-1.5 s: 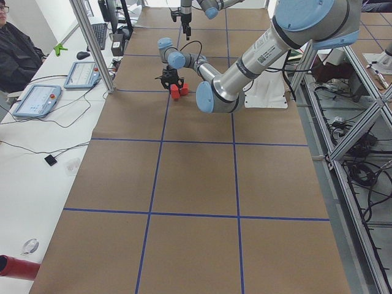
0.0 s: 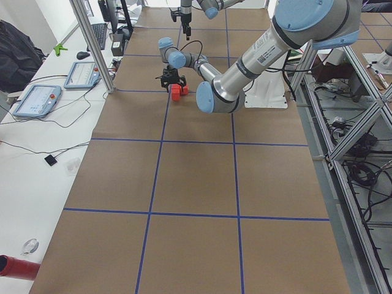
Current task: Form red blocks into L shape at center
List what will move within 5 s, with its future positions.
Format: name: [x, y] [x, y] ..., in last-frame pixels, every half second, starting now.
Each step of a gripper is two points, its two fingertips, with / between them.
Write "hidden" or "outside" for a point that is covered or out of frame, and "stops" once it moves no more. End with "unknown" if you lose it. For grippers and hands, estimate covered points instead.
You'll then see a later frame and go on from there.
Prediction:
robot's left gripper: [182, 93]/[168, 93] [171, 95]/[157, 92] [163, 108]/[153, 102] [154, 123]/[150, 113] [148, 154]/[149, 140] [149, 191]/[156, 173] [163, 216]/[170, 196] [168, 208]/[174, 188] [173, 211]/[178, 190] stops
robot's right gripper: [188, 41]/[184, 34] [186, 40]/[183, 34] [183, 38]/[180, 31] [179, 28]/[178, 21] [181, 20]/[180, 14] [186, 11]/[185, 5] [193, 9]/[193, 4] [195, 9]/[195, 5] [195, 9]/[195, 5] [195, 5]/[195, 1] [196, 4]/[196, 0]

